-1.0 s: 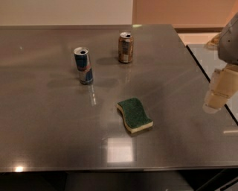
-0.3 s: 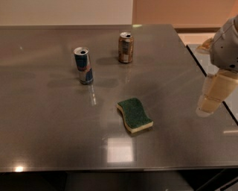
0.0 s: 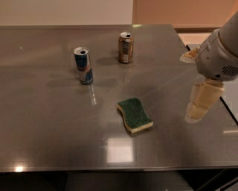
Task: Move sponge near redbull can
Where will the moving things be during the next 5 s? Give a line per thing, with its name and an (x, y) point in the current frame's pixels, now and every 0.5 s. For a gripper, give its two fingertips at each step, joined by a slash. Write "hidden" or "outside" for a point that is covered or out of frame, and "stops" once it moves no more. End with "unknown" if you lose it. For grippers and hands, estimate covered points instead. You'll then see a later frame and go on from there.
green and yellow sponge: (134, 115) (134, 115) (134, 115) (134, 115) (134, 115) (134, 115) (132, 113) (129, 104) (123, 86) (118, 80) (113, 79)
robot gripper with beige fingers: (191, 119)/(181, 59) (175, 128)/(164, 70) (161, 132)/(151, 77) (151, 135)/(143, 81) (143, 138)/(136, 85) (137, 134)/(132, 95) (134, 129)/(130, 95) (131, 119)/(127, 87) (125, 100)/(123, 72) (118, 92)/(118, 67) (112, 90)/(114, 67)

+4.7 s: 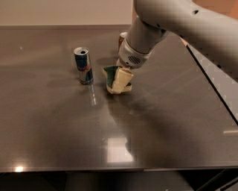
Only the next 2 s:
green and yellow sponge: (116, 79) (112, 79) (110, 78) (108, 78) (107, 78)
robot gripper with beige fingers: (116, 91)/(117, 67) (110, 90)/(113, 67) (107, 89)/(111, 67) (106, 89)/(109, 67) (105, 88)/(108, 68)

